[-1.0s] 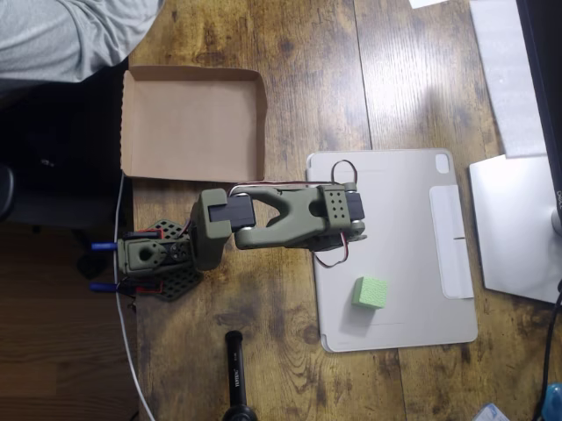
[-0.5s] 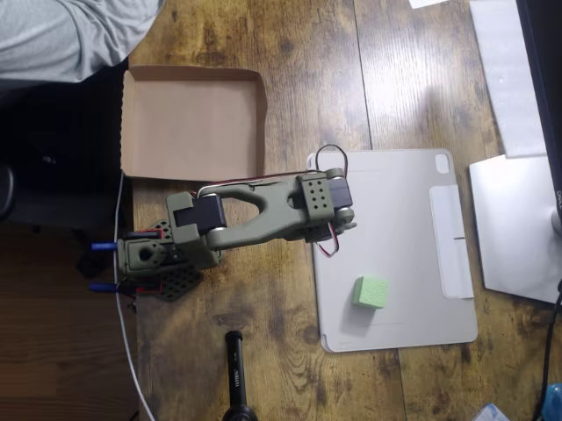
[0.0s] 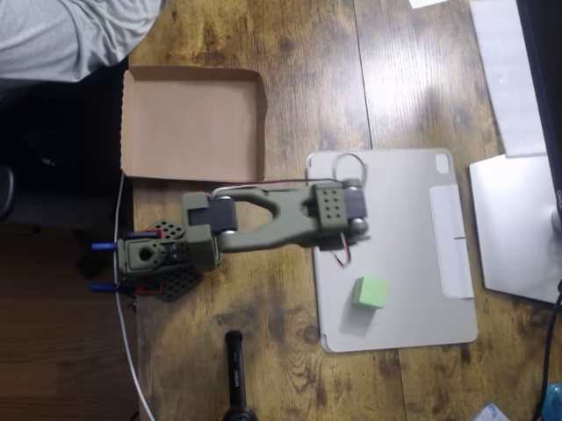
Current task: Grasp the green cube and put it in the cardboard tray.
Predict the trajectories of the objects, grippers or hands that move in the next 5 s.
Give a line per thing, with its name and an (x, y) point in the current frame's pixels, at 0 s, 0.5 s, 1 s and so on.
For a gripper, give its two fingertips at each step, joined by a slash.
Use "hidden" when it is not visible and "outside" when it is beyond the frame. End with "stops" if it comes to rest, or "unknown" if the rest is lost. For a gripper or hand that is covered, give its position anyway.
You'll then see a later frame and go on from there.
green cube: (371, 293) (371, 293) (371, 293) (371, 293) (371, 293) (371, 293) hidden hidden hidden (357, 275) (303, 209)
gripper: (272, 243)/(272, 243) (304, 262)/(304, 262) (326, 274)/(347, 274) (341, 287)/(367, 286) (345, 297)/(381, 294) (323, 268)/(357, 262) (344, 296)/(382, 292) (330, 289)/(365, 287) (338, 288)/(370, 285) (335, 288)/(349, 286) (329, 229)/(343, 225)

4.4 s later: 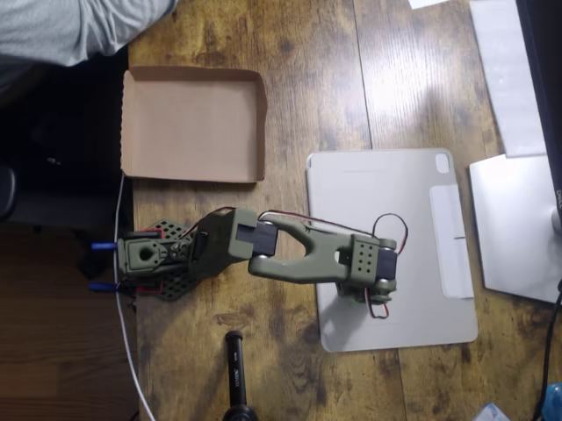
green cube: (368, 288) (313, 222) (259, 157) (223, 132) (200, 134) (177, 137) stops
gripper: (335, 288)/(349, 286) (335, 250)/(349, 247) (257, 172)/(266, 161) (209, 148)/(213, 134) (211, 149)/(218, 123) (255, 182)/(272, 166) (259, 247)/(268, 247) (257, 246)/(265, 247) (252, 249)/(253, 249) stops

